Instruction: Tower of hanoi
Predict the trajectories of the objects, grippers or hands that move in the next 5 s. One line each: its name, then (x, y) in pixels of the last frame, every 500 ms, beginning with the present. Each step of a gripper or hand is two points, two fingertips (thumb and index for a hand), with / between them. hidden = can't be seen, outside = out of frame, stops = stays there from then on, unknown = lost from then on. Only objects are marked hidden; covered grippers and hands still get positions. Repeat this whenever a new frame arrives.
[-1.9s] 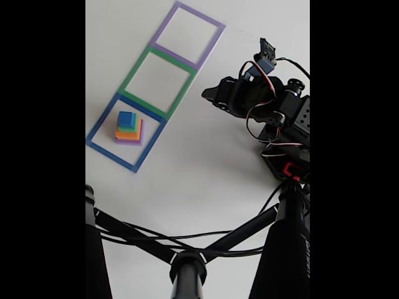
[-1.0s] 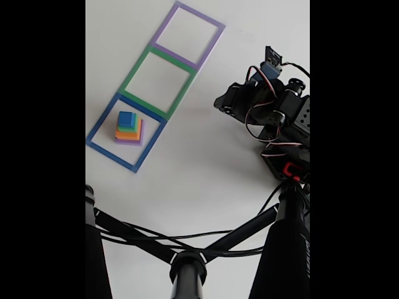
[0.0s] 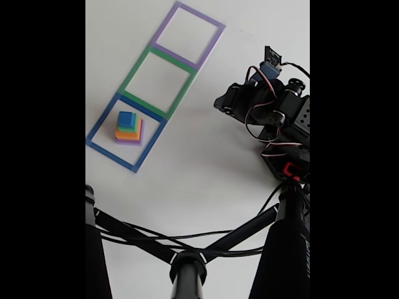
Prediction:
small blue cube: (127, 120) (127, 120) (127, 120) (127, 120) (127, 120) (127, 120) (127, 120) (127, 120) (153, 71) (182, 32) (194, 17)
green block: (128, 123) (128, 123) (128, 123) (128, 123) (128, 123) (128, 123) (128, 123) (128, 123) (153, 77) (182, 39) (193, 24)
orange block: (128, 128) (128, 128) (128, 128) (128, 128) (128, 128) (128, 128) (128, 128) (128, 128) (154, 85) (180, 46) (191, 31)
large purple block: (130, 132) (130, 132) (130, 132) (130, 132) (130, 132) (130, 132) (130, 132) (130, 132) (155, 90) (180, 53) (190, 38)
human hand: outside outside outside outside outside outside (128, 80)/(92, 125) (126, 115)/(121, 149) (150, 70)/(147, 103) (178, 31)/(170, 63) outside

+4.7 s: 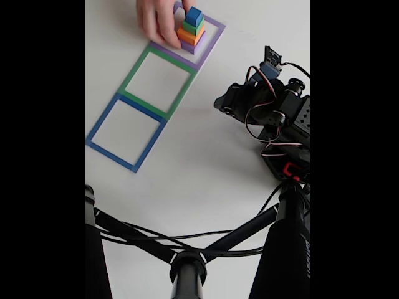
black robot gripper: (214, 106)/(216, 102) (214, 106)/(216, 102) (214, 106)/(216, 102) (214, 106)/(216, 102) (214, 106)/(216, 102) (213, 108)/(214, 103) (196, 89)/(199, 84) (170, 55)/(176, 50) (148, 36)/(154, 29) (186, 18)/(197, 12) (229, 2)/(246, 0)

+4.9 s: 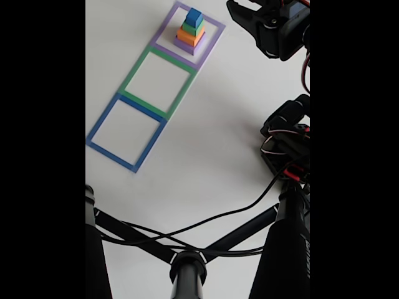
black robot gripper: (228, 2)/(243, 0) (233, 0)/(257, 0) (208, 11)/(238, 0) (195, 24)/(224, 7) (184, 33)/(211, 15) (182, 31)/(208, 13) (179, 29)/(206, 11) (177, 27)/(203, 9) (178, 24)/(202, 9) (182, 22)/(200, 10) (183, 20)/(198, 10)

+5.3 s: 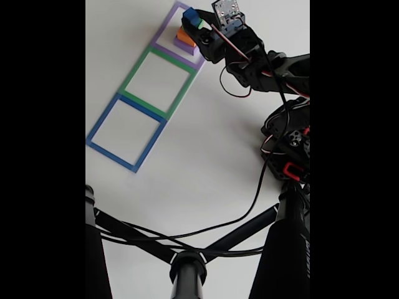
small blue cube: (192, 17) hidden hidden (191, 1) (170, 51) (167, 72) (164, 75) (162, 78) stops
black robot gripper: (183, 19)/(196, 10) (176, 0)/(190, 0) (198, 0)/(210, 0) (181, 13)/(192, 0) (161, 58)/(173, 44) (160, 77)/(170, 64) (157, 79)/(166, 67) (155, 82)/(164, 70) (154, 86)/(165, 69) (162, 71)/(173, 54) (185, 35)/(191, 26)

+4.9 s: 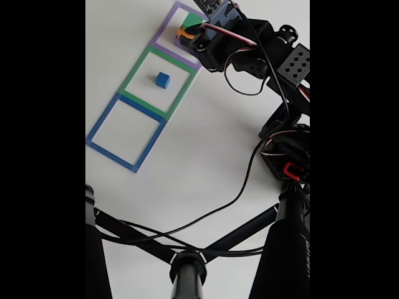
black robot gripper: (180, 38)/(185, 29) (209, 21)/(214, 15) (230, 8)/(238, 2) (201, 20)/(238, 1) (181, 36)/(218, 11) (177, 38)/(213, 12) (174, 40)/(208, 14) (170, 42)/(203, 16) (174, 37)/(202, 16) (179, 30)/(201, 16) (182, 29)/(200, 17)

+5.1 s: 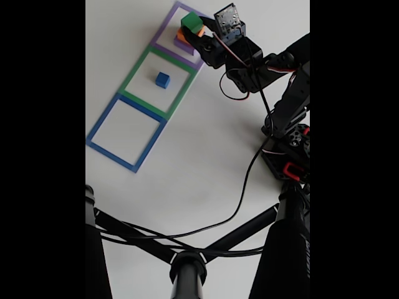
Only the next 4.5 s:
green block: (192, 23) (188, 21) (183, 1) (196, 2) (184, 28) (157, 70) (143, 105) (138, 125) (134, 127) (132, 127)
black robot gripper: (183, 29)/(199, 17) (178, 27)/(195, 15) (173, 7)/(190, 0) (184, 15)/(201, 0) (174, 42)/(189, 17) (149, 84)/(159, 56) (137, 117)/(143, 93) (134, 135)/(138, 114) (130, 138)/(134, 117) (128, 136)/(132, 117)

